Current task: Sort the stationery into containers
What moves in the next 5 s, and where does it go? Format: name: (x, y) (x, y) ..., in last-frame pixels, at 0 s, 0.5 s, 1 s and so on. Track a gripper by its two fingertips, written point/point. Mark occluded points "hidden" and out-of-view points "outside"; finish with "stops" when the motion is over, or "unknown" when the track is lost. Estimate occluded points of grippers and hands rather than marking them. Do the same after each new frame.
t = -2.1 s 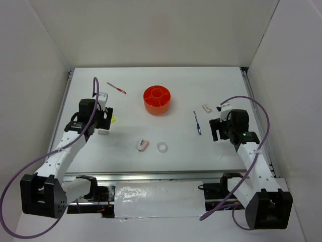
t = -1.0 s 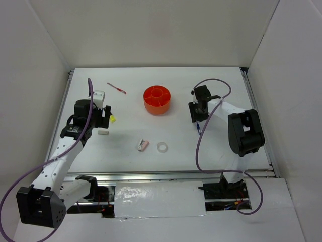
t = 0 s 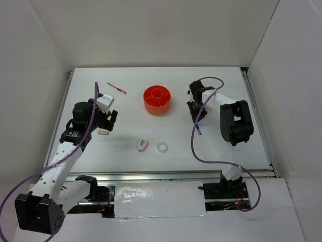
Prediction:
blue pen: (197, 123) (193, 121) (188, 120) (183, 126) (178, 131) (179, 132) (180, 141) (165, 99) (157, 74) (157, 80) (156, 86)
robot's left gripper: (102, 111)/(116, 118) (104, 109)/(118, 118) (143, 115)/(145, 131) (178, 137)/(170, 148) (187, 138)/(180, 145) (185, 142)/(184, 143) (185, 151)/(185, 152) (166, 67)/(167, 68) (156, 63)/(157, 64) (158, 70)/(159, 70) (154, 75)/(159, 78)
robot's right gripper: (194, 122)/(197, 121) (196, 122)/(196, 122) (186, 117)/(186, 117) (183, 129)/(183, 129) (178, 131)/(178, 131) (178, 132)/(178, 132) (177, 120)/(188, 123) (198, 104)/(209, 104) (204, 104)/(215, 107) stops

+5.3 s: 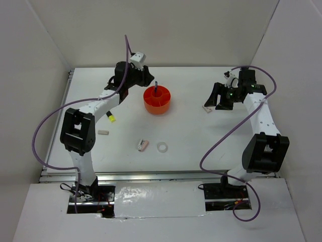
red pen: hidden (117, 88) (117, 88) (117, 88) (116, 88) (119, 94) (130, 88) (144, 121) (145, 125) (145, 125) (148, 123)
robot's left gripper: (148, 75)/(153, 77) (108, 67)/(116, 63) (111, 81)/(119, 78) (109, 85)/(117, 82) (113, 89)/(117, 87) (118, 93)/(118, 93) (132, 86)/(132, 86) (145, 117)/(145, 117) (147, 122)/(147, 122) stops
robot's right gripper: (205, 105)/(215, 108) (205, 106)/(215, 109) (205, 107)/(214, 110) (204, 108)/(214, 111) (204, 108)/(213, 111) (204, 107)/(212, 110) (199, 114)/(211, 99) (162, 143)/(160, 130) (144, 141)/(141, 132) (143, 135)/(140, 127) (142, 130)/(142, 130)

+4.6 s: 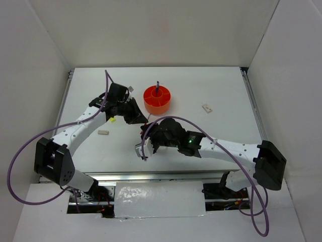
red pen: (145, 125) (149, 122) (156, 109) (158, 84) (158, 83) (158, 84) (158, 81) (158, 90) stops
robot's left gripper: (147, 121)/(147, 121) (149, 123)/(150, 122) (121, 100)/(132, 92) (109, 96)/(119, 91) (107, 96)/(118, 95) (104, 98)/(116, 98) (103, 100)/(115, 102) (111, 97)/(113, 108) (115, 111)/(111, 119) (114, 112)/(108, 120) (112, 116)/(107, 122)
robot's right gripper: (143, 135)/(140, 127) (141, 130)/(141, 130) (155, 104)/(155, 103) (159, 70)/(159, 70) (158, 75)/(158, 75) (158, 76)/(159, 76) (157, 72)/(158, 72) (154, 79)/(162, 75) (164, 77)/(172, 75) (180, 70)/(187, 68) (182, 72)/(190, 71)

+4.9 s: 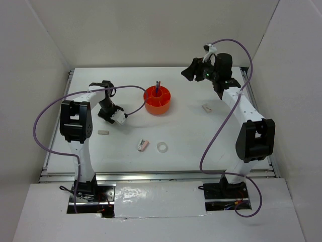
black and yellow highlighter: hidden hidden (126, 96) (136, 87) (145, 79) (145, 81) (147, 84) (149, 91) stops
robot's left gripper: (112, 115)/(107, 121) (112, 118)/(109, 121) (130, 102)/(129, 107) (142, 83)/(143, 87) (147, 74)/(148, 77) (145, 78)/(147, 80) (148, 81)/(149, 84) (148, 82)/(151, 87) (132, 71)/(135, 78) (108, 122)/(109, 131) (104, 123)/(104, 134)
robot's right gripper: (182, 72)/(190, 71) (182, 73)/(190, 71) (185, 76)/(192, 74) (190, 76)/(198, 74) (192, 76)/(199, 75) (192, 77)/(199, 76) (192, 78)/(199, 77) (192, 79)/(200, 78) (195, 82)/(203, 81) (200, 89)/(208, 88) (199, 93)/(207, 92)

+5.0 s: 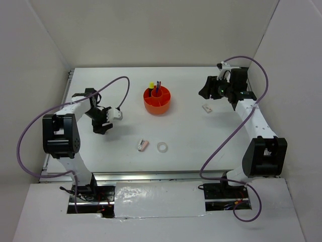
beige eraser: (103, 132) hidden (125, 108) (148, 97) (151, 95) (152, 94) (151, 100) (151, 105) stops
robot's left gripper: (104, 123)/(104, 134) (105, 128)/(105, 134) (123, 110)/(124, 111) (150, 95)/(150, 95) (152, 92)/(153, 93) (151, 91)/(153, 92) (151, 92)/(156, 95) (138, 81)/(144, 84) (97, 86)/(106, 90) (100, 98)/(108, 101) (102, 98)/(110, 102)
robot's right gripper: (199, 93)/(207, 92) (199, 93)/(207, 92) (199, 94)/(207, 92) (199, 93)/(207, 92) (198, 94)/(206, 94) (198, 95)/(206, 94) (198, 95)/(206, 95) (181, 107)/(186, 104) (163, 139)/(165, 135) (162, 142)/(164, 138) (163, 145)/(164, 142)

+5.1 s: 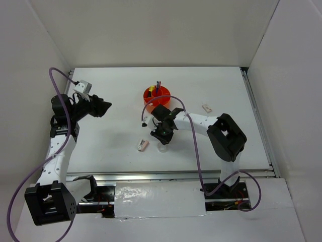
clear tape roll: (163, 147) (166, 140) (164, 144) (164, 146) (164, 146) (165, 134) (167, 88) (168, 92) (166, 97) (165, 100) hidden
robot's left gripper: (103, 99)/(111, 103) (133, 124)/(134, 134) (160, 143)/(153, 153) (165, 142)/(159, 151) (165, 144)/(163, 148) (164, 145)/(162, 149) (166, 85)/(169, 88) (167, 88)/(169, 91) (165, 93)/(168, 95) (164, 98)/(167, 100) (161, 103)/(163, 105)
robot's right gripper: (164, 144)/(164, 142) (167, 136)/(167, 136) (164, 143)/(164, 143) (164, 143)/(164, 143) (164, 142)/(164, 142) (170, 119)/(178, 114) (189, 104)/(198, 102) stops

